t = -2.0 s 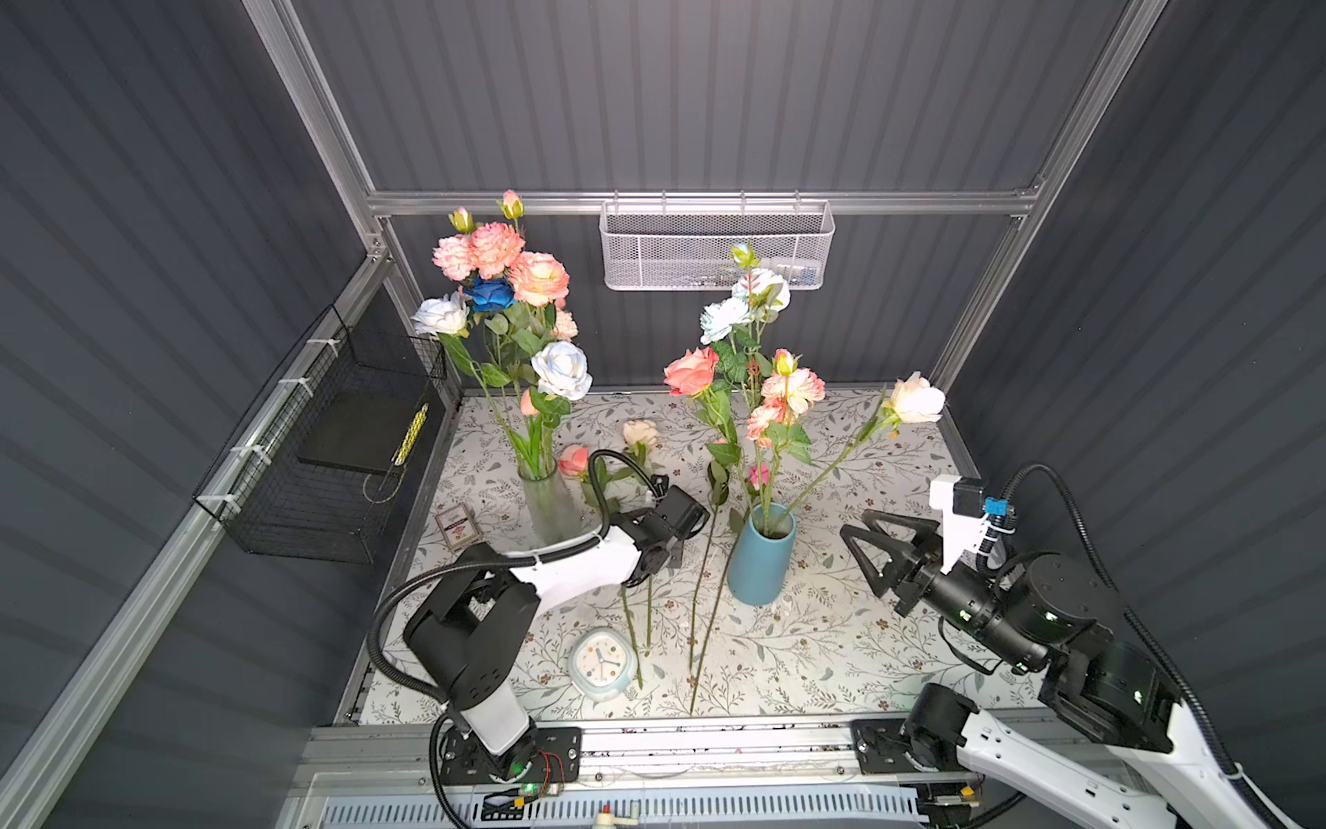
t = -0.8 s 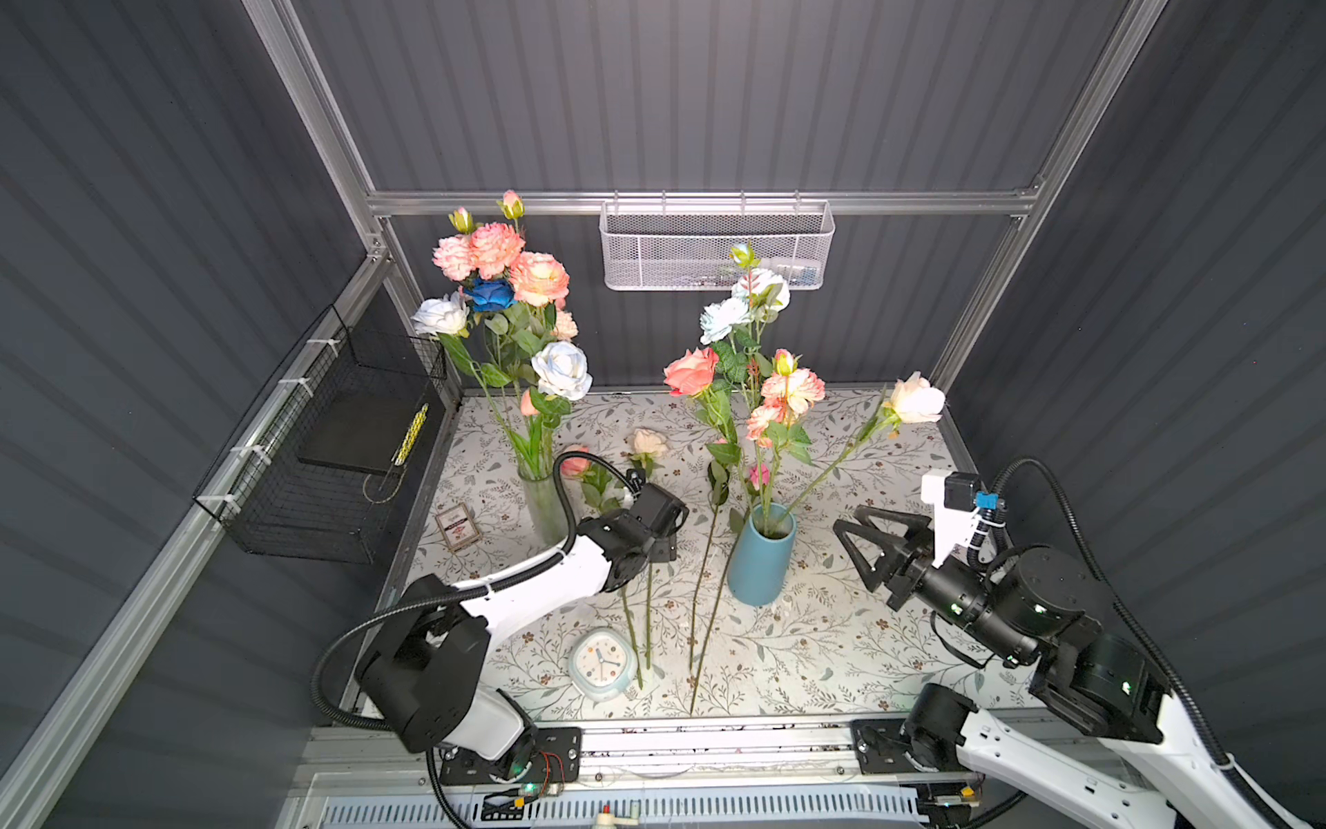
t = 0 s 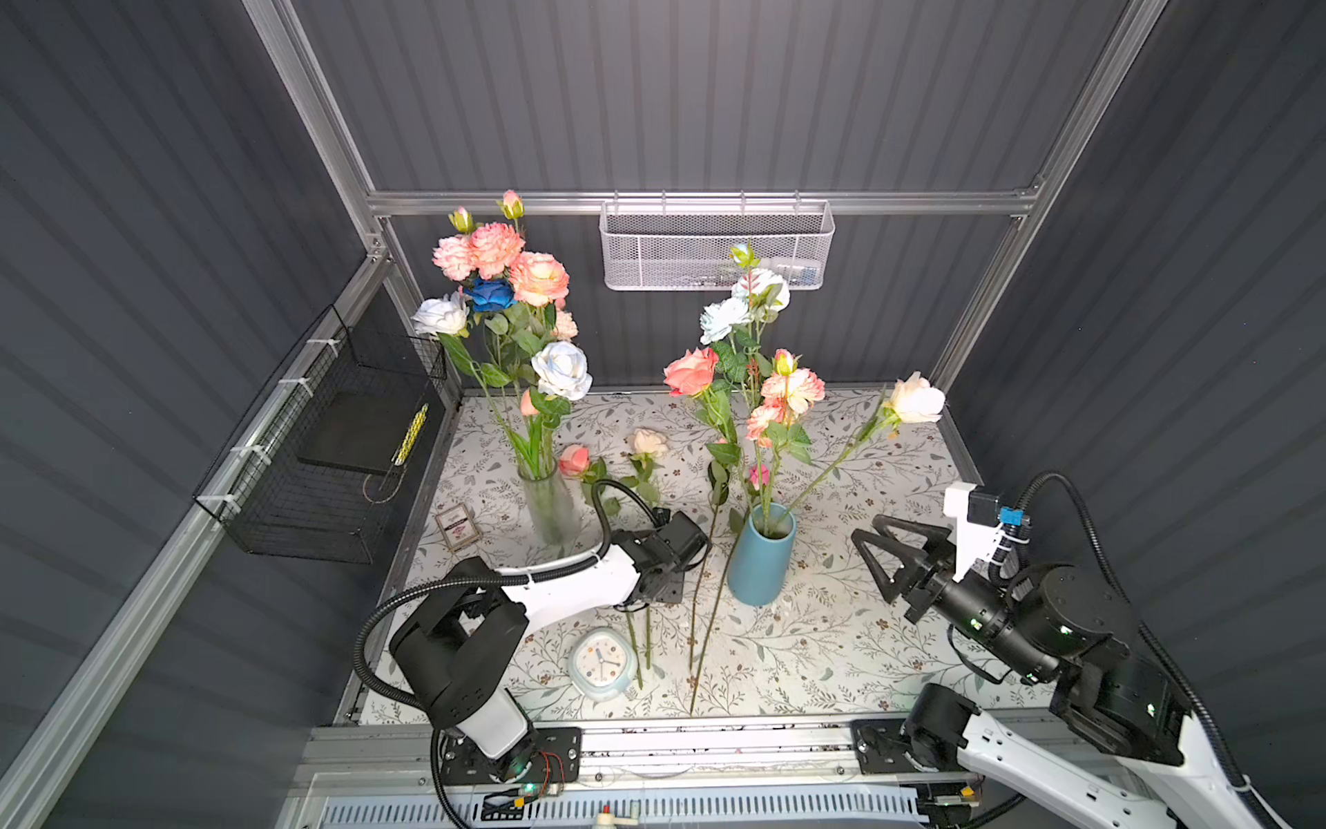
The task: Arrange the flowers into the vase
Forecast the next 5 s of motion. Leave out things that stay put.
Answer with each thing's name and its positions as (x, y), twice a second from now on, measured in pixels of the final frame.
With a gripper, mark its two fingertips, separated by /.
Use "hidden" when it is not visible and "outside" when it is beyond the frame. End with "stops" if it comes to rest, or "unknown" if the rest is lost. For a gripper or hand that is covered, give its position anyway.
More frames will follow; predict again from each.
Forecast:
cream peach rose: (649, 535) (649, 535) (651, 536) (652, 517) (636, 456) (633, 380) (695, 343) (782, 384) (804, 375) (826, 366) (821, 389)
robot's left gripper: (642, 578)/(667, 581) (639, 613)/(660, 616) (642, 631)/(658, 633) (648, 634)/(650, 634) (634, 580)/(637, 580) (648, 524)/(651, 525) (710, 539)/(711, 541) (734, 587)/(734, 589) (712, 553)/(742, 600) (639, 546)/(686, 569) (634, 557)/(683, 574)
robot's right gripper: (853, 533)/(873, 519) (861, 533)/(880, 520) (864, 536)/(884, 522) (862, 536)/(882, 522) (847, 530)/(869, 518) (837, 520)/(859, 507) (776, 491)/(792, 466) (763, 439)/(775, 417) (782, 439)/(783, 437) (821, 418)/(823, 417) (785, 464)/(790, 462)

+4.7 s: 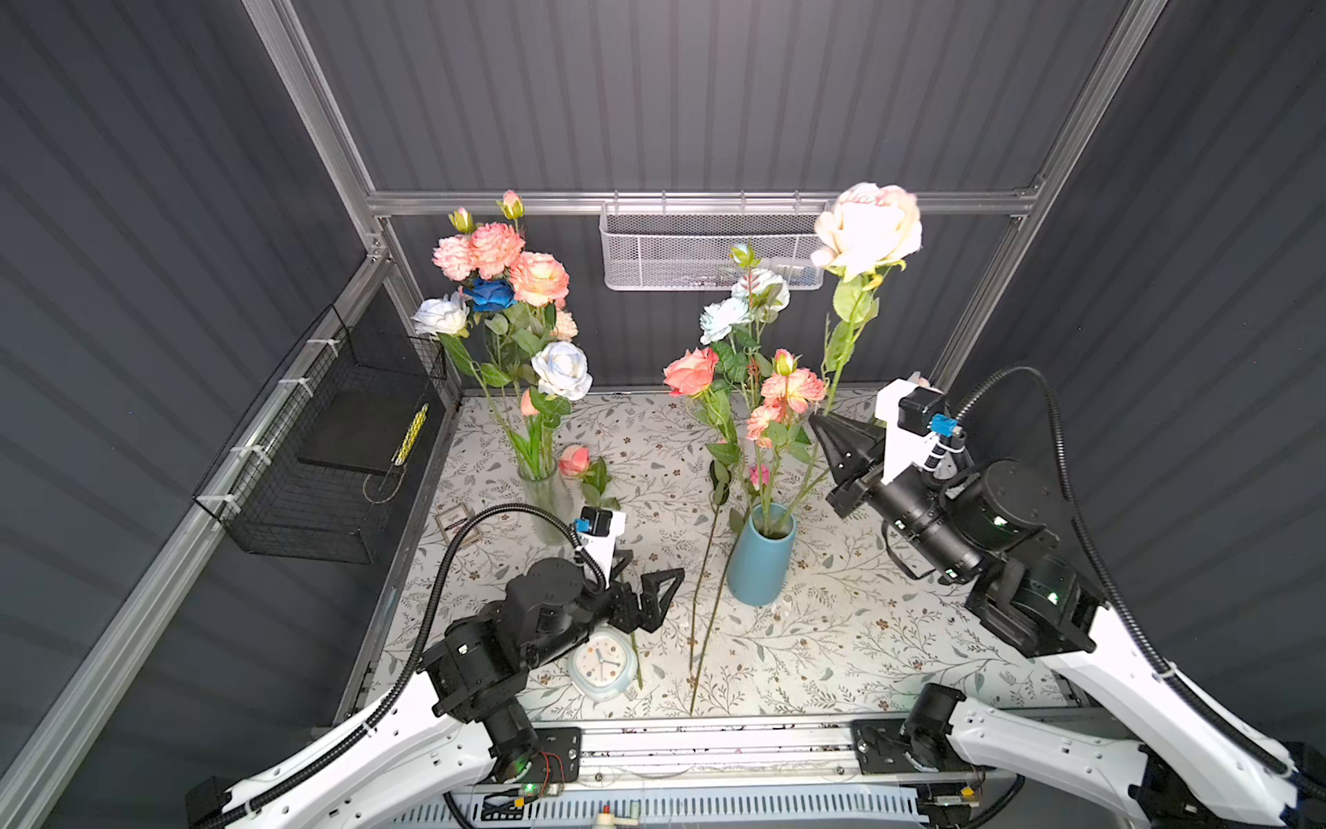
cream peach rose: (835, 363) (811, 407) (788, 451) stops
coral rose: (609, 560) (609, 560) (609, 560) (614, 556) (620, 551) (634, 545) (638, 545) (628, 549) (637, 551) (646, 563) (646, 588)
robot's left gripper: (635, 555)/(683, 574) (636, 558)/(685, 574) (625, 558)/(680, 567) (597, 564)/(635, 561) (599, 545)/(623, 541) (622, 539)/(644, 534) (619, 527)/(642, 520) (633, 519)/(635, 519) (642, 526)/(643, 526) (655, 532)/(656, 532) (652, 563)/(653, 563)
robot's right gripper: (814, 416)/(816, 415) (788, 485)/(804, 475) (816, 518)/(838, 503) (837, 530)/(856, 515) (865, 540)/(881, 524) (871, 545)/(887, 528) (878, 547)/(893, 530) (885, 552)/(900, 535) (885, 551)/(899, 535) (877, 547)/(891, 532) (832, 548)/(845, 531)

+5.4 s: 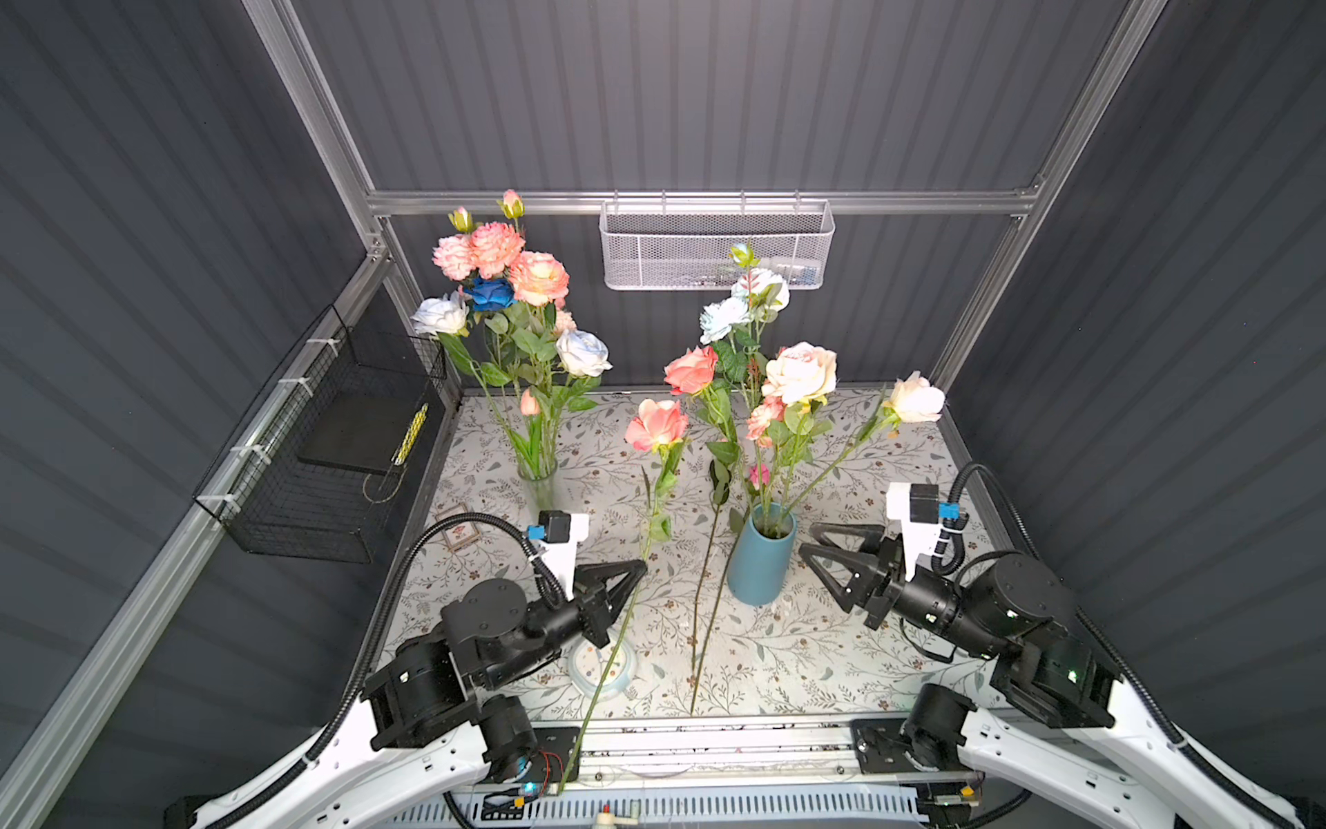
cream peach rose: (783, 460) (783, 460) (783, 460) (783, 460) (787, 459) (803, 456) stops
coral rose: (632, 580) (661, 539) (717, 510) (798, 468) (919, 411) (846, 412) (769, 465) (738, 460) stops
robot's left gripper: (645, 566)/(646, 567) (667, 557)/(668, 558) (690, 548)/(690, 549) (647, 514)/(674, 555) (625, 545)/(672, 561) (622, 556)/(670, 568) (633, 561)/(683, 574) (651, 574)/(703, 587) (678, 577)/(710, 586) (692, 574)/(711, 581) (697, 573)/(698, 573)
robot's right gripper: (800, 548)/(810, 528) (695, 591)/(703, 559) (655, 598)/(656, 591) (736, 553)/(737, 550) (829, 477)/(832, 475) (803, 471)/(806, 469) (762, 536)/(789, 518) (782, 548)/(808, 528) (811, 551)/(831, 531) (823, 553)/(843, 533) (829, 552)/(849, 532)

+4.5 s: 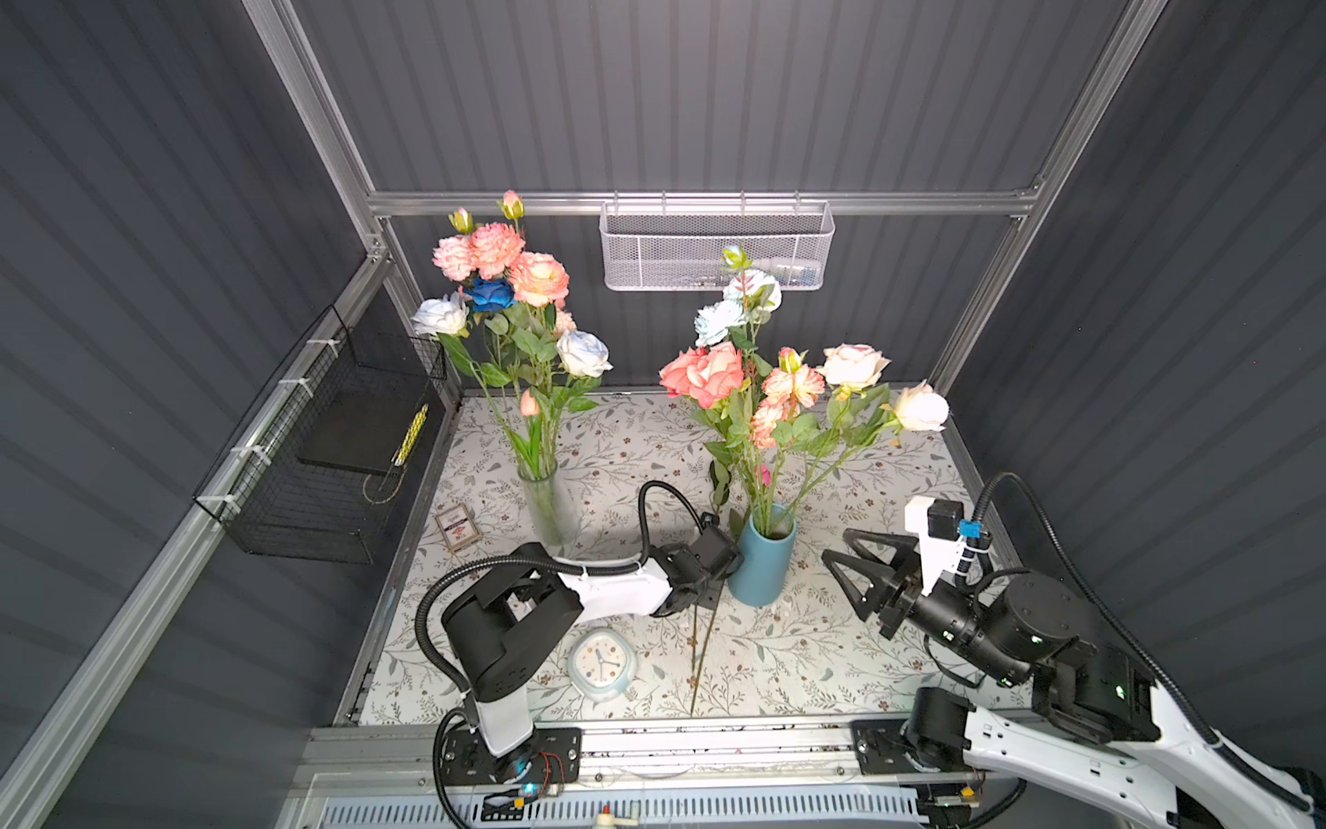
pale pink rose: (709, 551) (692, 543) (675, 535) (658, 524) (639, 479) (661, 448) (709, 446) (742, 457) (827, 437) (881, 398) (849, 411)
robot's left gripper: (692, 574)/(711, 581) (697, 573)/(698, 573) (671, 558)/(672, 558) (654, 558)/(655, 558) (637, 522)/(638, 522) (627, 482)/(628, 482) (673, 527)/(674, 528) (693, 567)/(693, 569) (663, 524)/(696, 574) (639, 543)/(684, 570) (630, 551)/(675, 573)
robot's right gripper: (823, 553)/(843, 533) (829, 552)/(849, 532) (836, 551)/(854, 531) (830, 552)/(848, 532) (816, 546)/(833, 526) (788, 538)/(806, 510) (730, 517)/(746, 483) (728, 490)/(733, 472) (781, 480)/(782, 478) (845, 444)/(848, 443) (852, 421)/(855, 419)

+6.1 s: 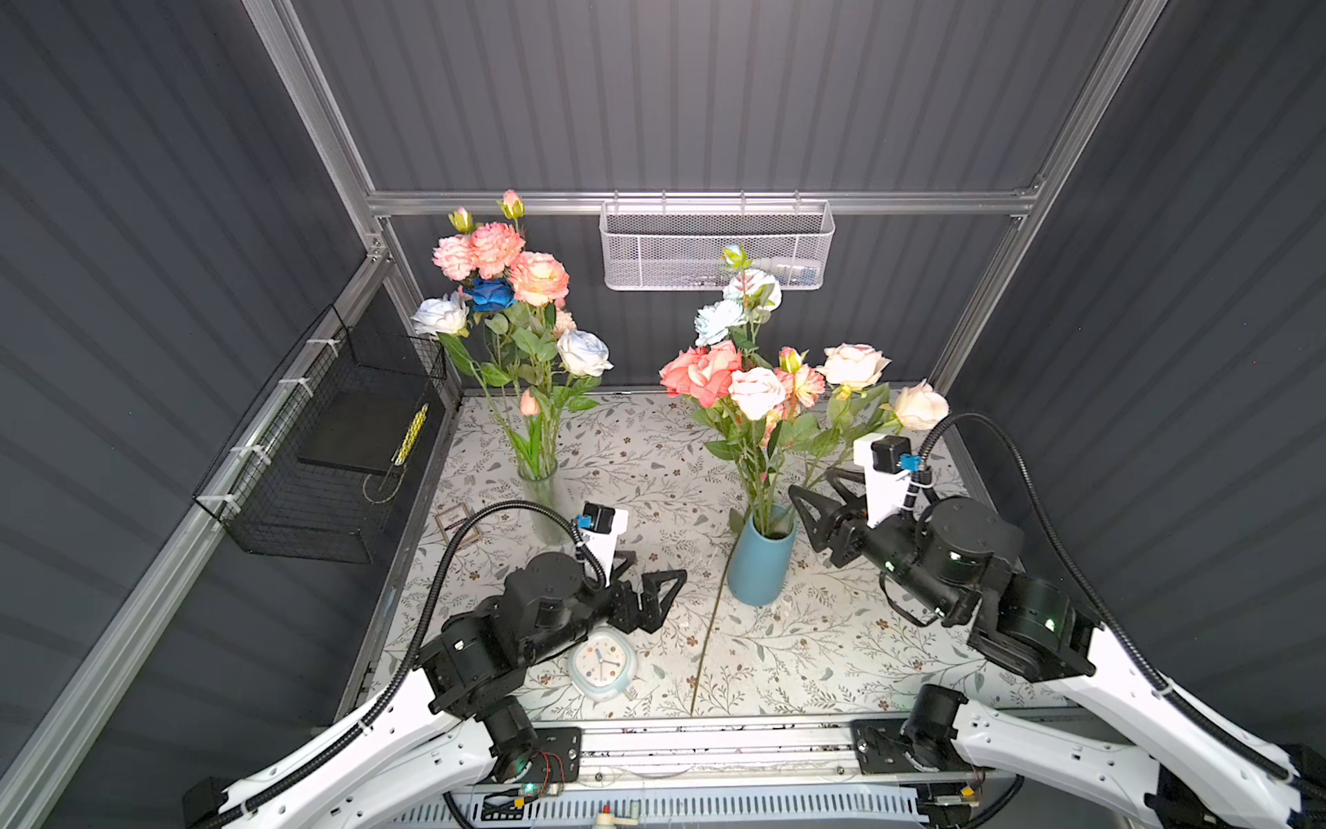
bright pink rose: (725, 587) (725, 587) (725, 587) (720, 582) (700, 560) (672, 524) (644, 462) (646, 387) (753, 410) (826, 459) (824, 456)
robot's left gripper: (639, 557)/(686, 576) (671, 589)/(719, 608) (691, 624)/(728, 647) (707, 627)/(713, 630) (675, 602)/(677, 603) (664, 576)/(665, 576) (637, 531)/(638, 531) (617, 479)/(619, 479) (680, 544)/(681, 545) (707, 588)/(707, 590) (697, 585)/(698, 587)
robot's right gripper: (792, 489)/(826, 472) (839, 508)/(867, 493) (853, 511)/(880, 497) (863, 514)/(889, 500) (867, 514)/(891, 501) (869, 515)/(891, 502) (856, 512)/(879, 499) (836, 499)/(858, 479) (770, 487)/(784, 456) (774, 492)/(774, 457) (803, 494)/(808, 457)

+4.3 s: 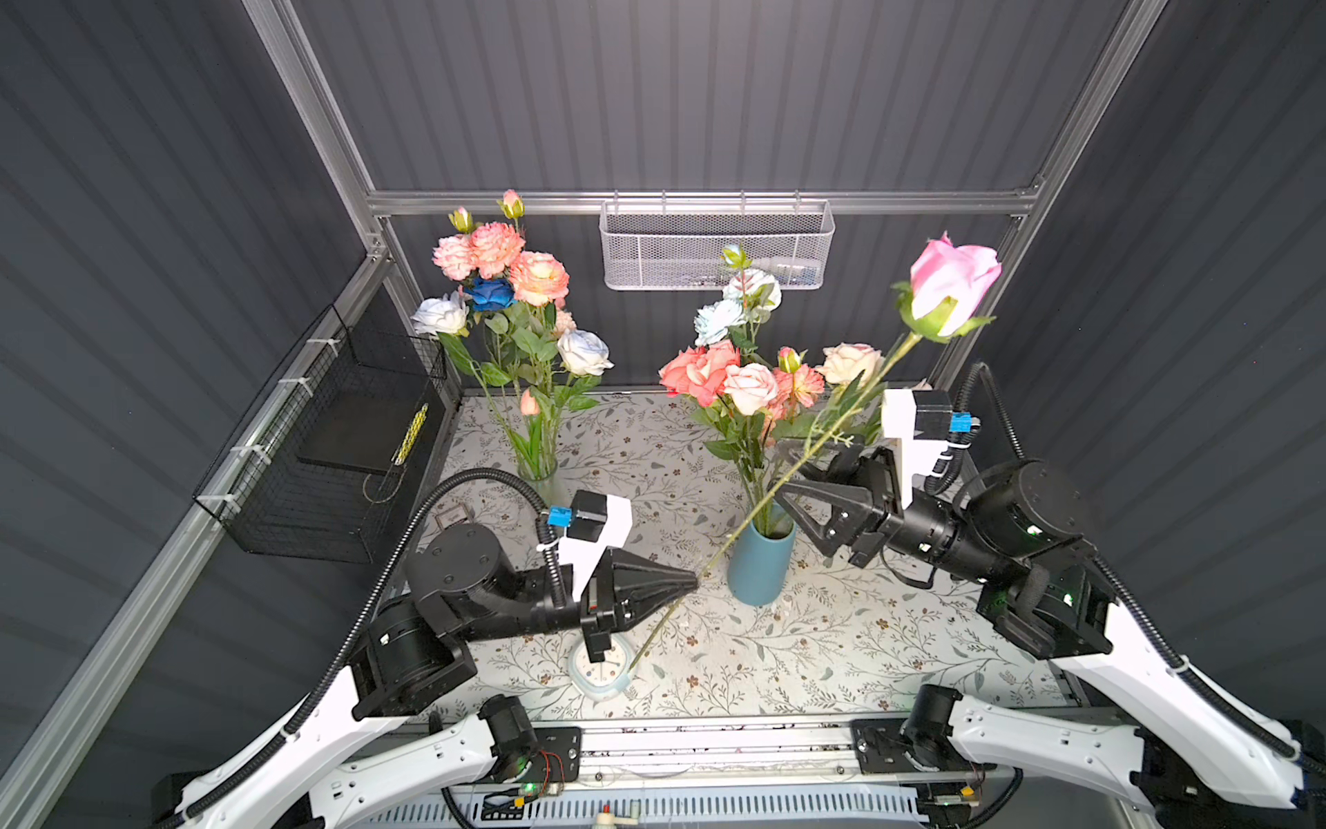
bright pink rose: (814, 450) (843, 473) (818, 453) (849, 461) (906, 440) (903, 424) (813, 459) (783, 478) (802, 479) stops
robot's left gripper: (698, 580)/(698, 582) (705, 589)/(705, 591) (705, 581)/(705, 583) (708, 566)/(712, 581) (636, 533)/(680, 573) (617, 548)/(666, 574) (612, 550)/(661, 574) (600, 550)/(651, 568) (563, 565)/(620, 561) (506, 586)/(565, 560) (562, 574)/(621, 561)
robot's right gripper: (772, 487)/(778, 447) (784, 494)/(785, 455) (797, 509)/(801, 469) (789, 492)/(789, 489) (845, 477)/(846, 475) (873, 426)/(876, 424) (798, 431)/(800, 430) (789, 478)/(841, 450) (825, 547)/(865, 517) (830, 565)/(865, 530) (834, 564)/(869, 530)

